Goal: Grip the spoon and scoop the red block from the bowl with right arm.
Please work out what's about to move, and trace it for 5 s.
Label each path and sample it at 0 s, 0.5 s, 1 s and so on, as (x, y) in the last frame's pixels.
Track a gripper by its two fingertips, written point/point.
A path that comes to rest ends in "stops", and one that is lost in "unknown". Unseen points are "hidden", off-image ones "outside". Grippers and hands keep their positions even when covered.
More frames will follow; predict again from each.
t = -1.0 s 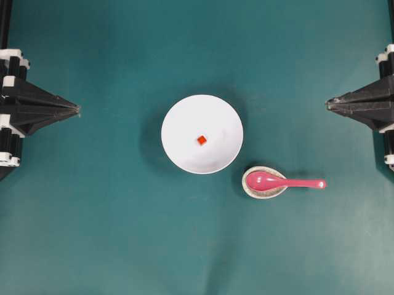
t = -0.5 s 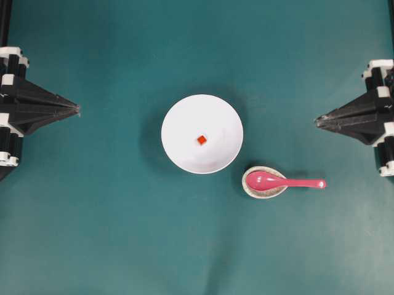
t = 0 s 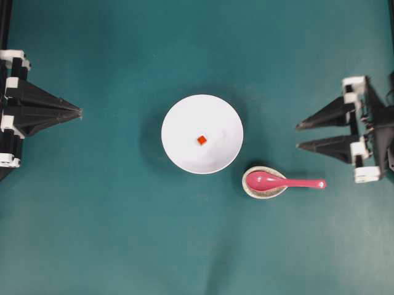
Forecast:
pink spoon: (283, 182) (283, 182) (283, 182) (283, 182) (283, 182) (283, 182) (283, 182) (259, 184) (232, 165) (223, 147) (228, 139)
robot's left gripper: (69, 110)/(68, 116) (70, 111)/(69, 117) (70, 111)/(69, 117) (71, 112)/(70, 118) (72, 113)/(71, 119) (72, 113)/(71, 119) (72, 113)/(71, 119) (72, 113)/(71, 119) (74, 114)/(73, 120) stops
robot's right gripper: (305, 156)/(300, 120) (302, 183)/(299, 154) (301, 197)/(302, 169) (303, 196)/(304, 168) (307, 199)/(307, 170) (308, 199)/(306, 170) (307, 194)/(306, 172) (298, 202)/(296, 178) (255, 178)/(256, 157) (235, 151)/(240, 134) (243, 138)/(249, 118)

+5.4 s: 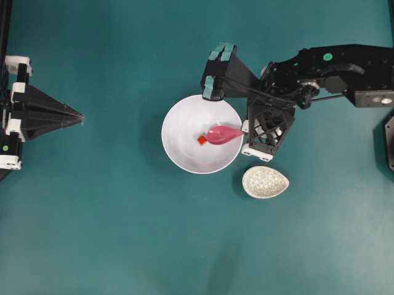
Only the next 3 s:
pink spoon: (232, 133) (220, 135) (197, 131) (199, 134) (208, 128) (214, 112) (214, 110)
small red block: (202, 140) (192, 137) (172, 131) (174, 133) (183, 126) (189, 108) (190, 106)
robot's right gripper: (244, 143)/(249, 122) (232, 146)/(237, 126) (206, 140)/(212, 120) (207, 145)/(213, 125) (226, 141)/(231, 120) (242, 127)/(245, 104) (242, 124)/(246, 100)

